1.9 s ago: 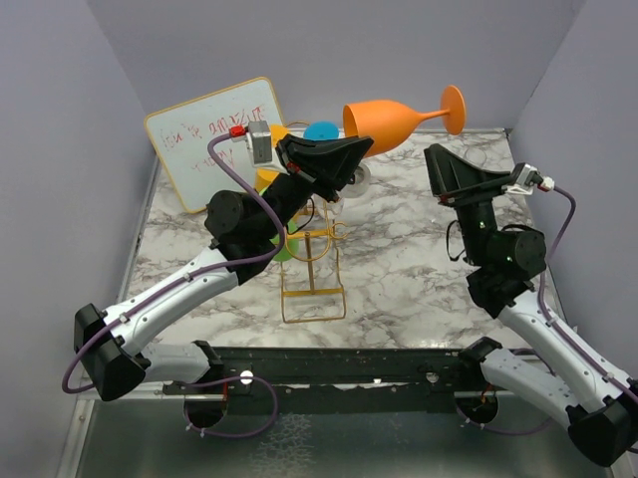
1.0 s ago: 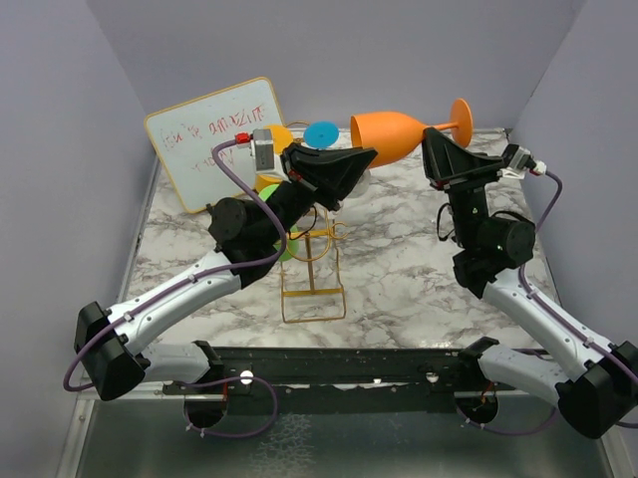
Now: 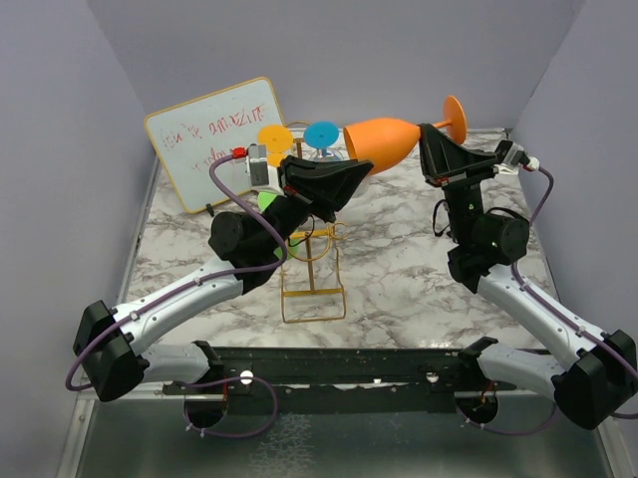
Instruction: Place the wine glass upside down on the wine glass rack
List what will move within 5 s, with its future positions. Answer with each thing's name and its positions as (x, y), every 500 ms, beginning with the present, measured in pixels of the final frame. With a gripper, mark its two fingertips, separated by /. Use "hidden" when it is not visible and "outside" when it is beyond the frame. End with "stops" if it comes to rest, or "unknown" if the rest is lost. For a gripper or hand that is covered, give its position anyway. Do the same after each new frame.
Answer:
orange wine glass: (399, 138) (406, 145) (409, 160) (398, 182) (362, 210) (356, 214) (350, 214) (345, 211) (342, 215) (337, 217) (334, 216)
robot's left gripper: (371, 161)/(371, 161) (361, 161)/(368, 181) (316, 151)/(340, 176) (277, 157)/(314, 171) (259, 160)/(297, 169) stops
robot's right gripper: (424, 124)/(421, 124) (430, 124)/(429, 123) (450, 135)/(452, 134) (399, 165)/(402, 163) (359, 197)/(361, 194) (352, 201)/(354, 198) (346, 204)/(347, 200) (339, 201)/(340, 197) (335, 206)/(336, 202) (333, 211)/(336, 201) (348, 216)/(358, 194)

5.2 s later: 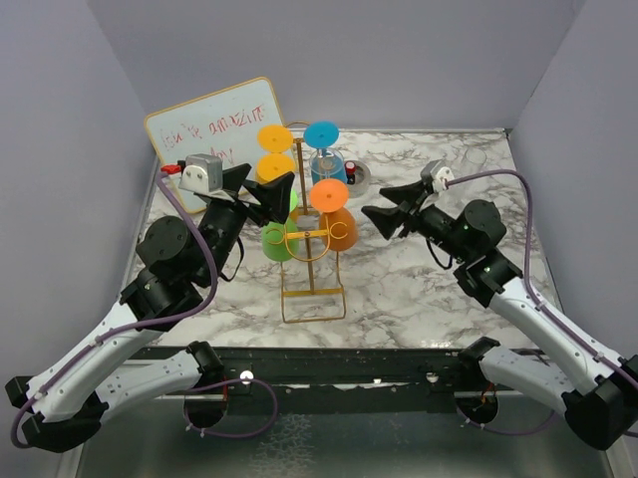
clear round wine glass: (445, 204) (445, 204) (445, 204) (441, 203) (435, 201) (427, 166) (452, 114) (447, 116) (440, 121) (433, 125) (419, 118)
robot's left gripper: (253, 165)/(292, 173) (253, 166)/(292, 176) (257, 166)/(296, 177) (259, 167)/(298, 177) (272, 163)/(309, 176) (322, 149)/(353, 158) (367, 129)/(389, 123) (388, 125)/(400, 107) (407, 106)/(410, 97) (417, 108)/(418, 105) (427, 106)/(427, 106)
robot's right gripper: (364, 205)/(380, 189) (428, 154)/(454, 160) (447, 167)/(458, 170) (441, 174)/(445, 175) (438, 178)/(439, 179) (444, 157)/(444, 157) (477, 127)/(478, 127) (479, 135)/(480, 134) (472, 145)/(472, 145) (468, 148)/(469, 147) (467, 152)/(470, 145)

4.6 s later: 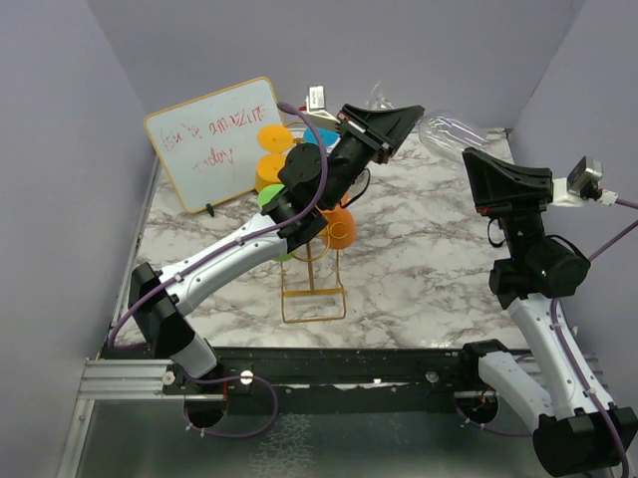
clear round wine glass: (433, 125) (417, 117) (401, 108) (394, 125) (406, 154) (419, 171) (420, 172) (423, 171) (426, 171) (418, 159) (366, 127)
robot's left gripper: (420, 109)/(421, 107) (428, 108)/(428, 108) (393, 79)/(393, 79) (393, 110)/(393, 110) (420, 159)/(420, 159) (425, 170)/(425, 170) (415, 163)/(419, 184) (418, 160)/(423, 180) (430, 174)/(430, 174) (431, 172)/(431, 172) (367, 114)/(367, 114)
robot's right gripper: (469, 148)/(469, 147) (465, 155)/(468, 144) (465, 151)/(475, 148) (459, 143)/(469, 141) (427, 158)/(430, 150) (423, 154)/(424, 153) (425, 157)/(425, 157) (436, 152)/(436, 152) (433, 153)/(433, 153) (438, 150)/(442, 148) (452, 145)/(465, 146)

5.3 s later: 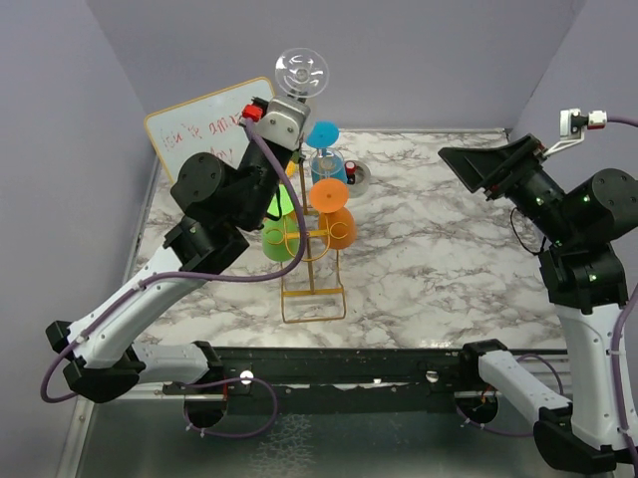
clear round wine glass: (301, 95) (231, 149) (224, 208) (245, 237) (264, 246) (266, 249) (269, 252) (275, 250) (281, 253) stops
robot's left gripper: (304, 90)/(304, 90) (231, 148)/(231, 148) (230, 198)/(230, 198) (251, 230)/(251, 230) (261, 243)/(261, 243) (269, 245)/(269, 245) (273, 249)/(273, 249) (276, 245)/(276, 245) (286, 248)/(288, 250) (270, 247)/(282, 259) (210, 219)/(248, 246)
robot's right gripper: (445, 147)/(458, 150) (435, 150)/(449, 155) (433, 153)/(448, 156) (433, 153)/(450, 157) (433, 153)/(450, 157) (434, 153)/(450, 157) (434, 153)/(451, 156) (433, 155)/(450, 158) (433, 156)/(450, 159) (433, 156)/(450, 159) (426, 157)/(444, 165)

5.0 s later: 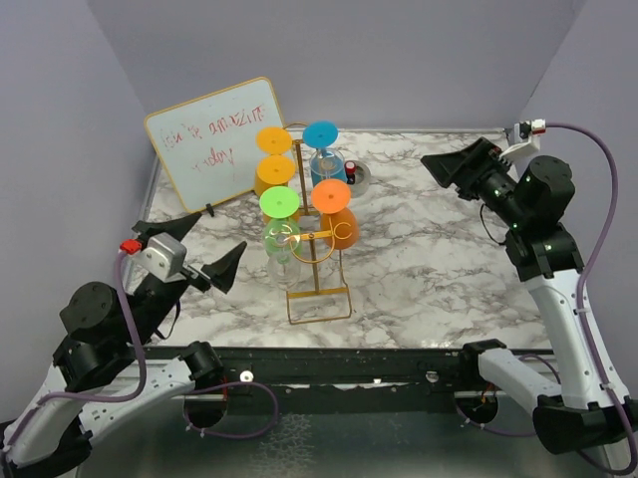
clear flute glass: (469, 168) (469, 168) (469, 168) (469, 168) (469, 172) (468, 174) (464, 145) (476, 116) (477, 112) (471, 113) (465, 111)
robot's left gripper: (207, 216)/(246, 243) (225, 164)/(272, 175) (268, 152)/(312, 170) (286, 151)/(328, 171) (303, 153)/(342, 175) (337, 147)/(372, 164) (368, 127)/(395, 121) (398, 103)/(414, 82) (423, 88)/(434, 68) (422, 72)/(425, 64) (421, 59)/(421, 59)
robot's right gripper: (426, 157)/(445, 165) (451, 138)/(478, 152) (455, 149)/(479, 156) (463, 146)/(477, 148) (466, 152)/(467, 152) (471, 153)/(472, 153) (488, 136)/(488, 136) (514, 129)/(514, 129) (521, 135)/(521, 135) (517, 138)/(517, 137) (507, 143)/(509, 141)

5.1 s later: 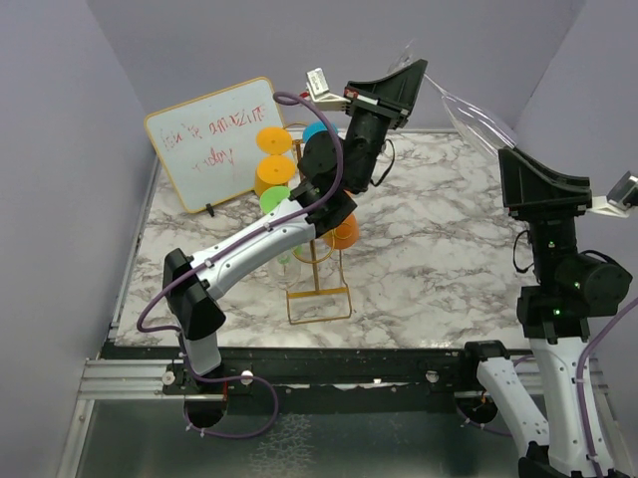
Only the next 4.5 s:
clear flute glass: (465, 111) (447, 106) (435, 134) (427, 163) (436, 184) (437, 193) (417, 207) (397, 221) (380, 235) (367, 245)
robot's left gripper: (420, 59)/(420, 59) (413, 55)/(413, 55) (407, 76)/(407, 76) (438, 123)/(438, 123) (455, 150)/(455, 150) (456, 155)/(456, 157) (408, 131)/(430, 164) (306, 121)/(347, 141) (185, 156)/(229, 156) (179, 175)/(223, 172)
robot's right gripper: (505, 145)/(510, 142) (504, 163)/(512, 161) (471, 147)/(491, 142) (434, 173)/(447, 149) (430, 173)/(433, 162) (430, 175)/(430, 174) (431, 170)/(431, 169) (397, 199)/(397, 197) (369, 225)/(369, 224) (354, 236)/(354, 234)

